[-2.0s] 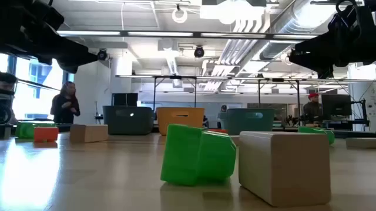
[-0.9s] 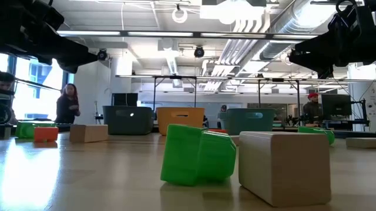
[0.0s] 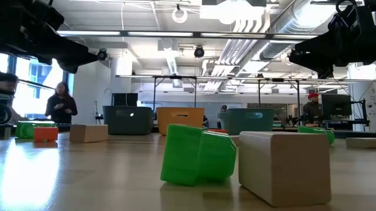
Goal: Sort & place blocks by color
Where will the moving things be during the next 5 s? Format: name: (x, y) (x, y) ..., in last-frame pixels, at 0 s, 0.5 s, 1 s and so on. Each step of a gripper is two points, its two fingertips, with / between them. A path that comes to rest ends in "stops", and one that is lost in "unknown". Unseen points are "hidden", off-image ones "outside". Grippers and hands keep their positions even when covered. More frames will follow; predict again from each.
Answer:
robot's left gripper: (97, 57)/(88, 50) (97, 57)/(89, 50) (97, 57)/(88, 50) (97, 57)/(88, 50) (97, 57)/(89, 50) (97, 57)/(89, 50) (100, 58)/(91, 49) (103, 44)/(99, 34) (103, 48)/(102, 41) (104, 74)/(100, 71) (101, 96)/(96, 96)

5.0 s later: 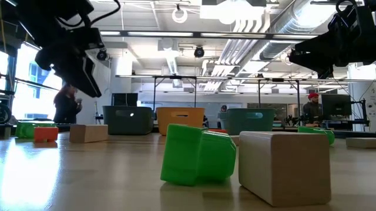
small red block: hidden hidden hidden hidden (109, 125) (138, 96) (139, 90) (132, 102) (129, 111) hidden hidden
robot's left gripper: (101, 96)/(96, 96) (99, 114)/(96, 117) (97, 125)/(95, 130) (101, 134)/(98, 138) (107, 131)/(105, 133) (145, 94)/(145, 96) (141, 90)/(143, 91) (134, 103)/(137, 103) (133, 112)/(136, 112) (133, 108)/(139, 109) (135, 94)/(140, 93)
robot's right gripper: (294, 49)/(289, 59) (294, 49)/(289, 59) (294, 49)/(289, 59) (294, 49)/(289, 59) (294, 49)/(289, 59) (294, 49)/(289, 59) (294, 49)/(289, 59) (294, 33)/(289, 49) (294, 27)/(289, 43) (291, 30)/(289, 45) (287, 31)/(286, 45)

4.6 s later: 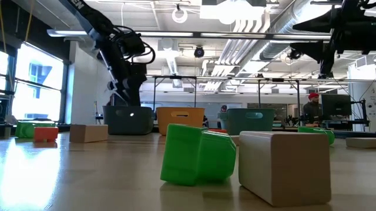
flat wooden block: (242, 141) (242, 141) (242, 141) (242, 141) (242, 141) (242, 141) (242, 141) (242, 141) (242, 141) (238, 135) (226, 103)
robot's left gripper: (134, 105)/(139, 106) (135, 89)/(140, 88) (128, 77)/(130, 74) (120, 81)/(122, 77) stops
robot's right gripper: (292, 28)/(289, 44) (285, 31)/(284, 45) (266, 31)/(265, 43) (248, 37)/(245, 47) (240, 67)/(235, 72) (232, 96)/(225, 97) (233, 125)/(226, 122) (237, 134)/(227, 131) (241, 146)/(232, 143) (238, 142)/(235, 142) (225, 103)/(225, 103)

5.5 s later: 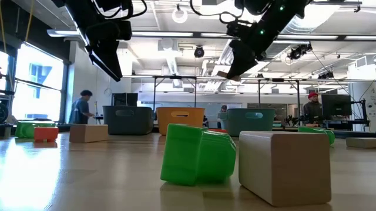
flat wooden block: (229, 76) (237, 92) hidden hidden hidden hidden hidden hidden hidden hidden hidden
robot's left gripper: (120, 80)/(121, 77) (119, 80)/(121, 77) (119, 80)/(121, 77) (114, 83)/(116, 79) (91, 81)/(95, 76) (72, 83)/(81, 81) (48, 97)/(59, 99) (37, 107)/(47, 112) (40, 116)/(49, 123) (42, 127)/(50, 136) (45, 130)/(48, 135)
robot's right gripper: (229, 78)/(231, 78) (235, 95)/(239, 95) (237, 113)/(241, 112) (236, 111)/(243, 109) (234, 90)/(242, 91) stops

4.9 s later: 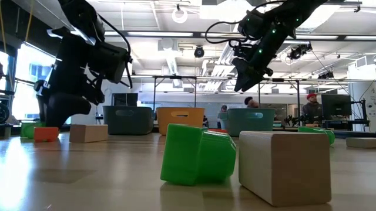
green plastic block: (39, 130) (49, 125) (100, 97) (142, 77) (155, 84) (167, 91) (173, 107) (173, 108) hidden hidden hidden
robot's left gripper: (45, 130)/(48, 136) (57, 125)/(59, 129) (95, 100)/(98, 100) (154, 69)/(158, 66) (170, 60)/(174, 58) (171, 88)/(175, 88) (176, 105)/(180, 105) (175, 106)/(181, 105) (178, 103)/(184, 103) (177, 86)/(183, 84) (173, 81)/(179, 80)
robot's right gripper: (235, 91)/(242, 91) (230, 82)/(236, 83) (223, 74)/(230, 78) (218, 65)/(224, 70) (206, 60)/(212, 65) (203, 71)/(209, 75) (203, 97)/(211, 100) (211, 127)/(220, 126) (213, 130)/(222, 128) (215, 129)/(223, 127) (215, 136)/(224, 135)

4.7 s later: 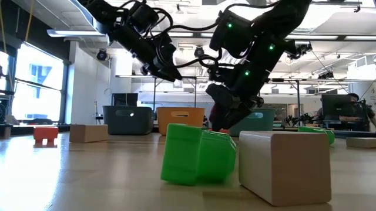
long red block: (214, 135) (215, 134) (215, 133) (193, 105) (184, 91) (181, 84) (178, 77) (177, 75) (171, 79) (154, 81) (141, 90)
robot's left gripper: (175, 80)/(181, 79) (172, 83)/(178, 81) (165, 91)/(170, 90) (169, 91)/(175, 81) (172, 87)/(178, 74) (173, 86)/(178, 72) (177, 78)/(180, 68) (178, 76)/(179, 72) (170, 86)/(172, 84) (149, 75)/(151, 75) (137, 88)/(140, 89)
robot's right gripper: (214, 130)/(224, 129) (216, 140)/(225, 138) (216, 138)/(221, 137) (197, 108)/(202, 108) (191, 97)/(195, 95) (185, 86)/(189, 83) (183, 81)/(187, 78) (183, 82)/(188, 78) (188, 78)/(197, 72) (210, 70)/(218, 67) (232, 61)/(241, 63)

